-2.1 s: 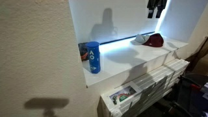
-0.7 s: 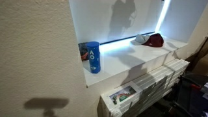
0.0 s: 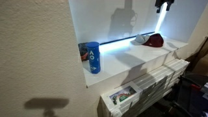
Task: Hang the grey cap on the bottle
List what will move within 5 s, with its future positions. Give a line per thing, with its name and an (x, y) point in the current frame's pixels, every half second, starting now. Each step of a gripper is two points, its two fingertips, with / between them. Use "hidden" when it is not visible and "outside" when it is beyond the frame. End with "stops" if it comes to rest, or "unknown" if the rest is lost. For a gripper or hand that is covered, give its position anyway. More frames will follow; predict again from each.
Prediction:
gripper: (167, 11)/(158, 13) (166, 13)/(157, 17) (154, 21)/(146, 24) (154, 25)/(146, 29) (150, 27)/(144, 31) (145, 31)/(140, 35) (144, 33)/(139, 36) (147, 33)/(140, 36) (148, 40)/(141, 43) (146, 41)/(142, 43) (145, 42)/(145, 42)

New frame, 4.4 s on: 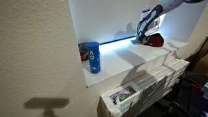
grey cap: (141, 40) (141, 38) (141, 36) (136, 29) (126, 17) (123, 13) (126, 19) (129, 26) (128, 21) (120, 18) (111, 17)
gripper: (146, 41)/(142, 43) (145, 42)/(144, 42) (146, 40)/(145, 40) (138, 26)/(137, 27) (124, 12)/(124, 12) (122, 8)/(122, 8) (113, 22)/(112, 22) (134, 23)/(134, 23) (135, 15)/(135, 15) (126, 4)/(126, 4) (115, 5)/(114, 6)

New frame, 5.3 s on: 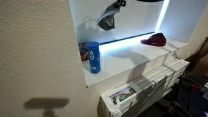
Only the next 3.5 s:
grey cap: (108, 17) (110, 18) (100, 7) (91, 16) (89, 25) (91, 28) (94, 33) (98, 38)
gripper: (116, 6)/(116, 6) (118, 9)/(118, 9) outside (104, 7)/(104, 7) (101, 17)/(101, 18) (104, 22)/(104, 23) (106, 23)/(106, 25) (106, 22)/(106, 26)

